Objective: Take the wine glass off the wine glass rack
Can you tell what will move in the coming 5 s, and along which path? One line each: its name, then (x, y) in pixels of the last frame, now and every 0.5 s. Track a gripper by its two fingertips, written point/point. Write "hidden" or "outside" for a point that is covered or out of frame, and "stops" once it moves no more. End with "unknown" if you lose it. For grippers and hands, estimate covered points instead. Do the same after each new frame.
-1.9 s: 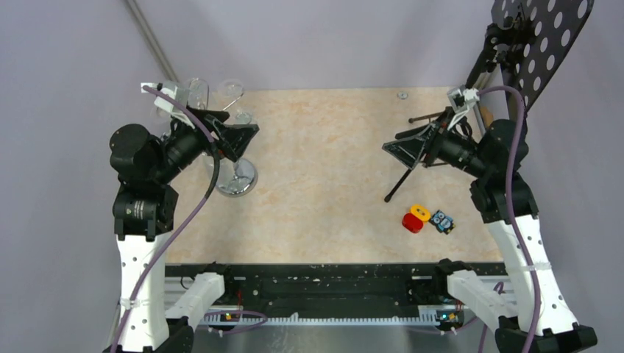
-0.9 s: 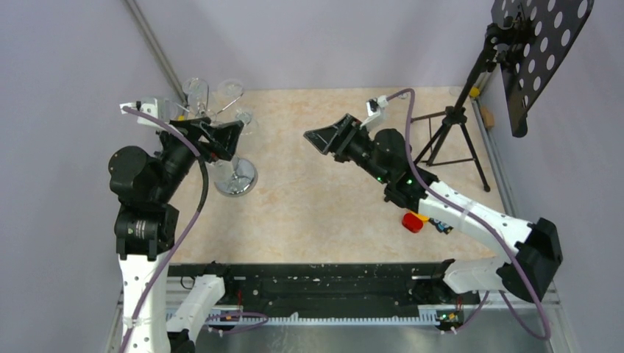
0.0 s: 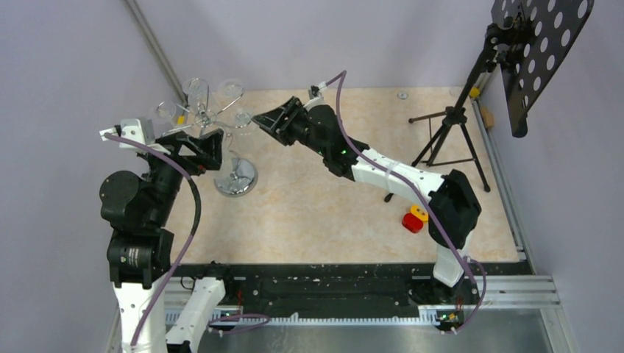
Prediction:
robot's right gripper: (253, 120)/(259, 126) (252, 110)/(257, 115) (246, 105)/(251, 111) (247, 111)/(252, 116) (247, 110)/(248, 110) (249, 111)/(250, 111) (246, 115)/(246, 116) (240, 119)/(241, 120) (233, 116)/(233, 116) (236, 108)/(237, 109) (248, 104)/(249, 105)

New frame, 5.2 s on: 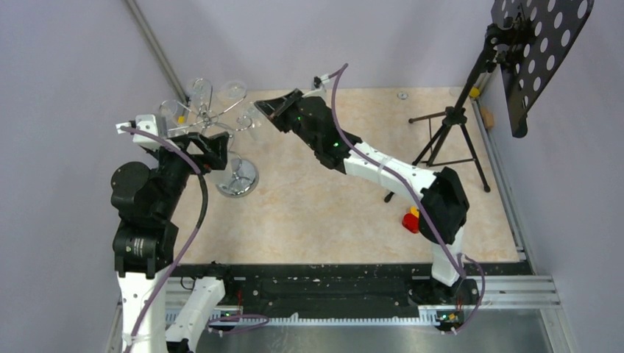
clear wine glass: (253, 118) (282, 132) (292, 137) (291, 140) (289, 137) (292, 135) (293, 114) (294, 109) (296, 113) (302, 110) (310, 110)
robot's left gripper: (193, 133)/(226, 132) (223, 128)/(249, 128) (268, 135)/(277, 129) (282, 131)/(283, 129) (285, 134)/(285, 133) (288, 135)/(288, 135) (279, 109)/(279, 109) (269, 104)/(269, 104) (266, 108)/(258, 103) (273, 121)/(265, 109) (256, 124)/(268, 120)
robot's right gripper: (257, 104)/(258, 104) (285, 113)/(286, 114) (302, 119)/(302, 119) (298, 126)/(298, 127) (293, 123)/(293, 123) (295, 113)/(300, 124) (313, 120)/(313, 125) (306, 130)/(299, 122) (300, 130)/(300, 129) (298, 114)/(299, 113) (314, 131)/(316, 130)

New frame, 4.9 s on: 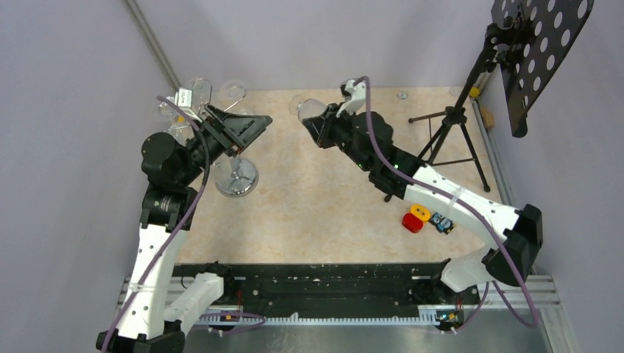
clear wine glass: (310, 110) hidden (367, 138) (371, 137) stops
robot's left gripper: (264, 125)/(269, 117) (248, 130)/(265, 128) (238, 136)/(258, 134) (236, 139)/(257, 136) (229, 140)/(252, 137) (196, 146)/(224, 138) (191, 143)/(219, 132) (167, 138)/(195, 124) (151, 147)/(183, 133) (149, 150)/(184, 138) (150, 150)/(185, 138)
robot's right gripper: (306, 121)/(307, 120) (334, 137)/(336, 136) (359, 142)/(361, 142) (365, 138)/(366, 138) (361, 136)/(370, 134) (355, 120)/(367, 118) (288, 128)/(297, 129) (244, 144)/(251, 150) (223, 140)/(229, 147) (218, 142)/(220, 144) (218, 143)/(218, 143)

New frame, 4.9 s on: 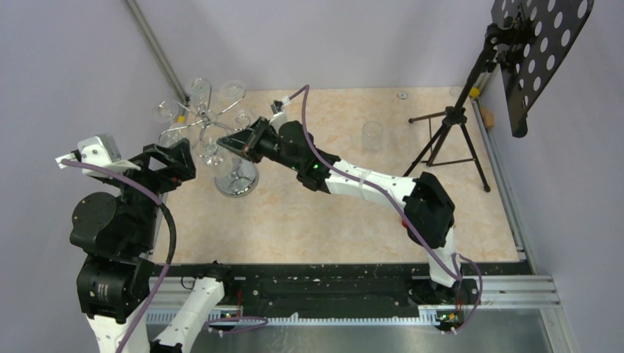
clear wine glass: (215, 159) (215, 161) (213, 160) (210, 157) (212, 152) (218, 146) (228, 151) (260, 160) (290, 150) (285, 155) (286, 155)
robot's left gripper: (150, 150)/(185, 138) (150, 151)/(186, 139) (149, 151)/(185, 139) (149, 151)/(185, 139) (149, 151)/(185, 139) (151, 151)/(187, 140) (179, 145)/(213, 138) (200, 147)/(231, 143) (262, 149)/(276, 146) (277, 144)/(280, 143) (280, 145)/(280, 145)
robot's right gripper: (218, 143)/(218, 143) (214, 149)/(215, 149) (211, 147)/(211, 148) (205, 145)/(205, 146) (208, 139)/(209, 139) (216, 132)/(216, 133) (226, 134)/(226, 135) (256, 150)/(256, 151) (300, 139)/(300, 140) (297, 141)/(297, 142) (291, 140)/(291, 141)

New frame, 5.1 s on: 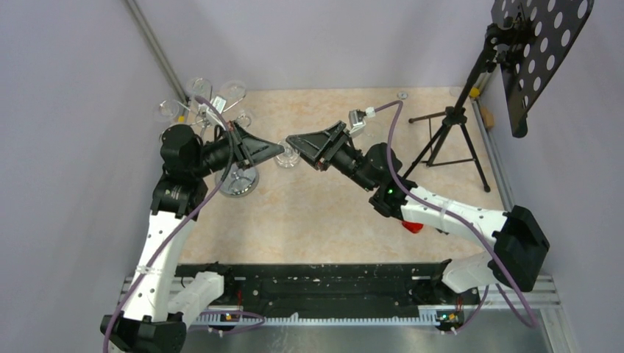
clear wine glass: (287, 154) (291, 132) (297, 125) (300, 125) (315, 111) hidden (374, 165) (376, 168) stops
robot's left gripper: (282, 147)/(282, 147) (280, 125)/(280, 125) (271, 113)/(271, 113) (270, 115)/(262, 110) (278, 128)/(273, 117) (256, 132)/(271, 128) (249, 139)/(269, 136) (244, 131)/(266, 128) (235, 110)/(260, 103) (218, 90)/(241, 78) (195, 91)/(213, 77)
robot's right gripper: (288, 137)/(290, 143) (319, 133)/(326, 139) (314, 144)/(310, 135) (308, 144)/(308, 143) (322, 118)/(323, 118) (361, 156)/(363, 156) (369, 168)/(370, 167) (370, 169)/(374, 168) (360, 156)/(371, 153) (338, 135)/(346, 134) (333, 142)/(340, 141)

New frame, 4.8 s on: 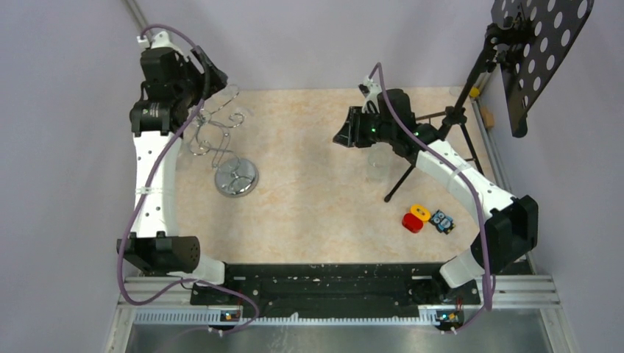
clear wine glass: (236, 100) (236, 100) (236, 100) (236, 100) (238, 99) (240, 93) (239, 92) (237, 95) (228, 94) (224, 85) (242, 69)
robot's left gripper: (202, 90)/(224, 76) (206, 92)/(220, 81) (219, 91)/(226, 84) (225, 89)/(229, 84) (232, 86)/(232, 84) (232, 80)/(232, 80) (231, 76)/(231, 76) (229, 82)/(229, 82) (215, 80)/(215, 80) (210, 70)/(210, 70) (221, 48)/(221, 48)

